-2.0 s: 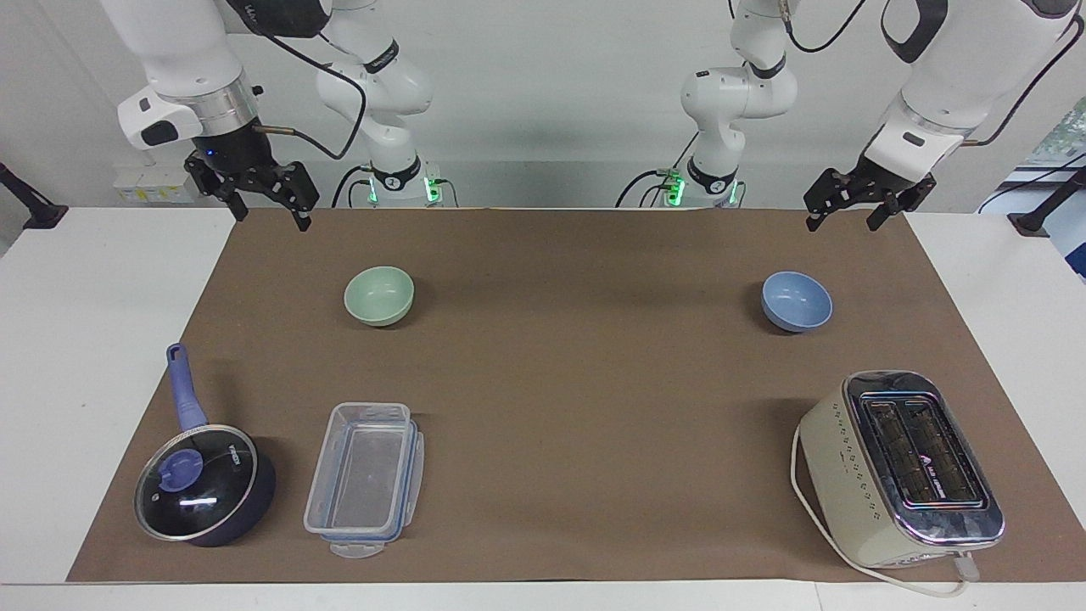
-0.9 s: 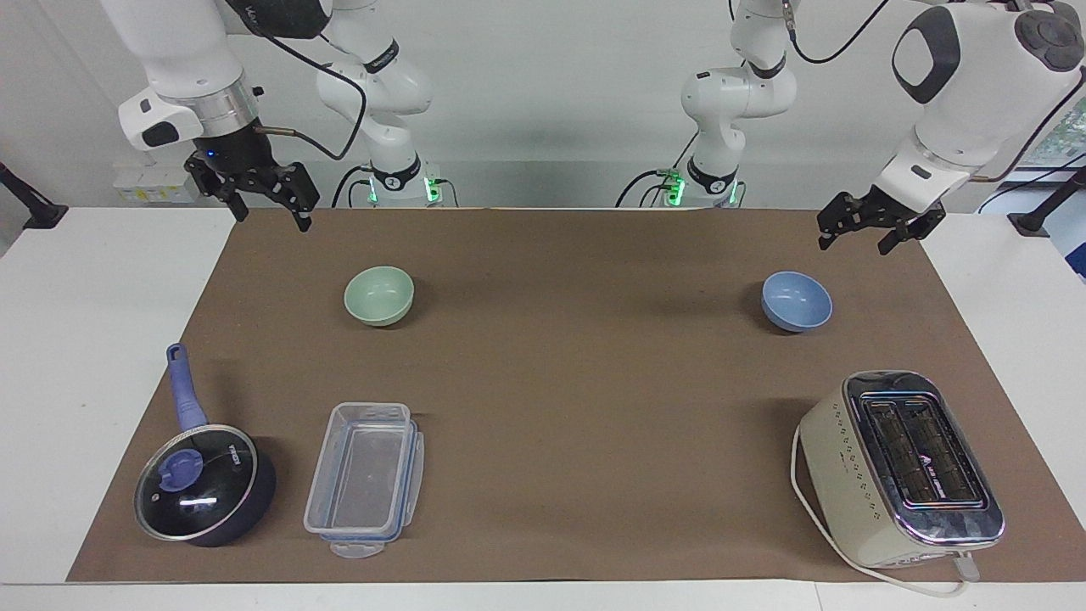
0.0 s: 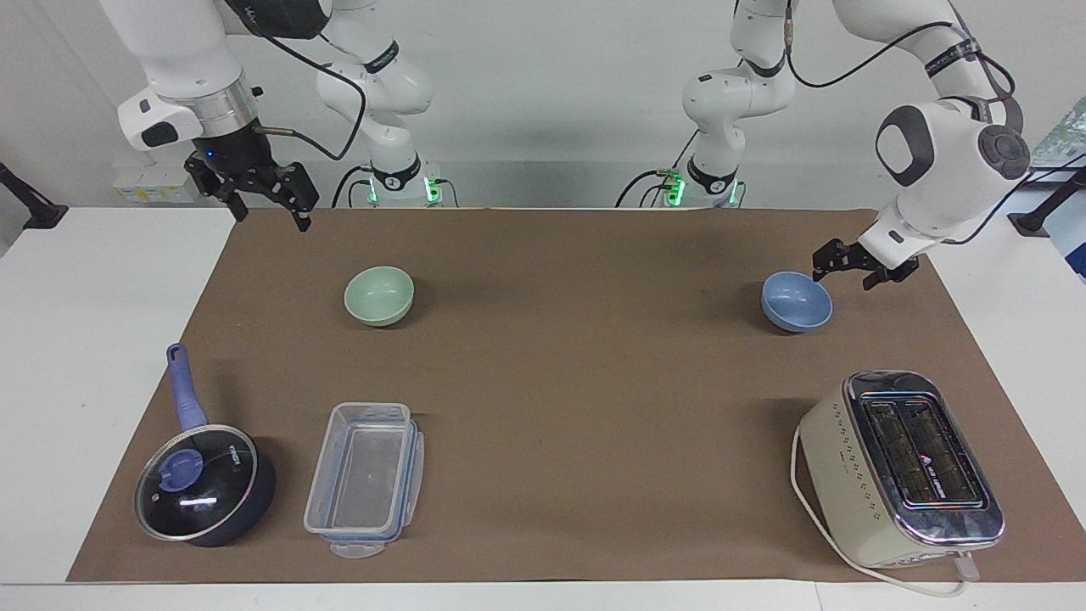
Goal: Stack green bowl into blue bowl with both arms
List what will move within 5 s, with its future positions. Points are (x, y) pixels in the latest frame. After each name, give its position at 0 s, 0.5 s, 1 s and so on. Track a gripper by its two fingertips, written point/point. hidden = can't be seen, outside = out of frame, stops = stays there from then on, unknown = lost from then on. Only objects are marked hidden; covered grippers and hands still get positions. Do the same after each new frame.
blue bowl: (796, 302) (796, 302) (796, 302) (781, 292) (777, 290) (715, 293) (633, 288) (589, 285) stops
robot's left gripper: (819, 278)/(866, 285) (806, 286)/(848, 290) (790, 290)/(822, 292) (804, 295)/(807, 295) (808, 292)/(811, 292) (744, 295)/(747, 295) (659, 287)/(661, 287) (614, 285)/(617, 285) (598, 284)/(614, 283) (604, 288)/(644, 285) (688, 292)/(732, 291)
robot's right gripper: (244, 216)/(303, 226) (244, 216)/(303, 226) (244, 216)/(302, 226) (239, 216)/(297, 226) (238, 216)/(296, 226) (238, 216)/(296, 226) (238, 216)/(296, 226) (240, 217)/(298, 227) (244, 214)/(302, 225) (247, 214)/(304, 224) (256, 236)/(312, 242)

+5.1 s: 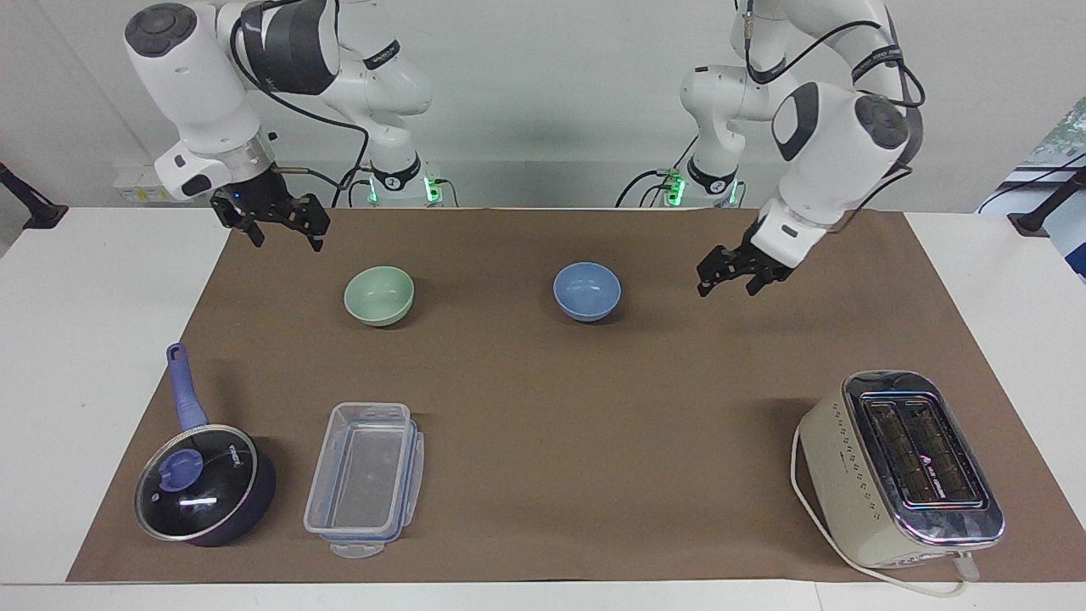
green bowl: (378, 295) (378, 295) (378, 295) (378, 295) (378, 295) (380, 294) (406, 286) (480, 268) (545, 255) (580, 266) (589, 276)
robot's left gripper: (707, 294)/(752, 292) (793, 295)/(841, 295) (836, 273)/(893, 273) (838, 260)/(895, 262) stops
robot's right gripper: (264, 244)/(318, 248) (291, 268)/(340, 267) (313, 290)/(358, 288) (328, 298)/(365, 294) (338, 300)/(363, 296) (353, 300)/(354, 300) (366, 294)/(368, 294) (448, 271)/(450, 271) (510, 258)/(512, 258) (546, 269)/(548, 269) (555, 278)/(557, 278)

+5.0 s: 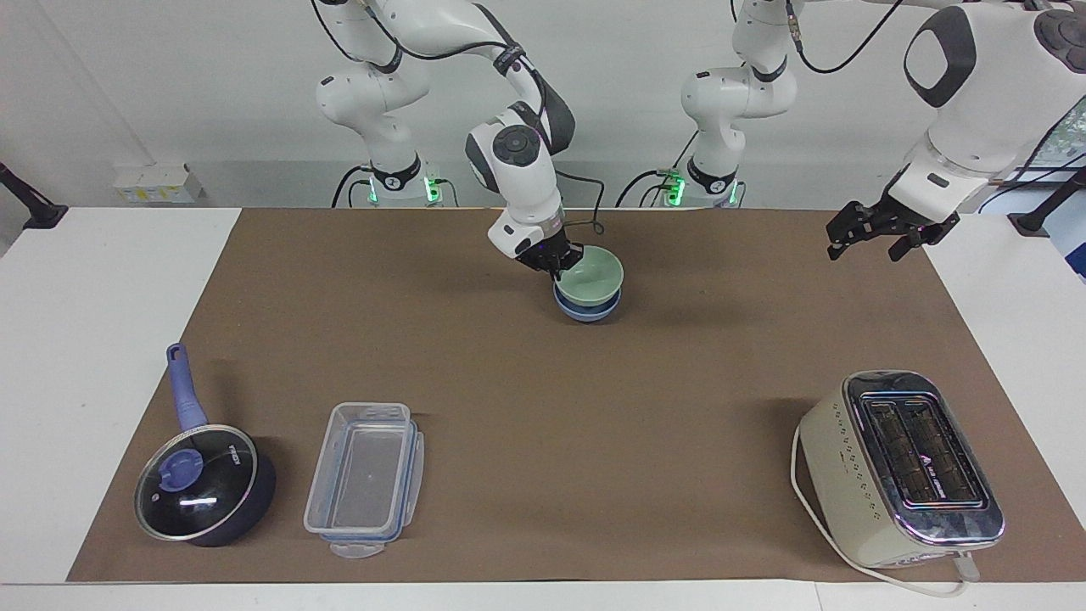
robot's right gripper: (555, 278)/(557, 278) (555, 279)/(557, 279) (553, 279)/(560, 279) (547, 278)/(570, 278) (474, 269)/(520, 271) (367, 270)/(414, 275) (284, 216)/(339, 225) (253, 217)/(314, 225) stops

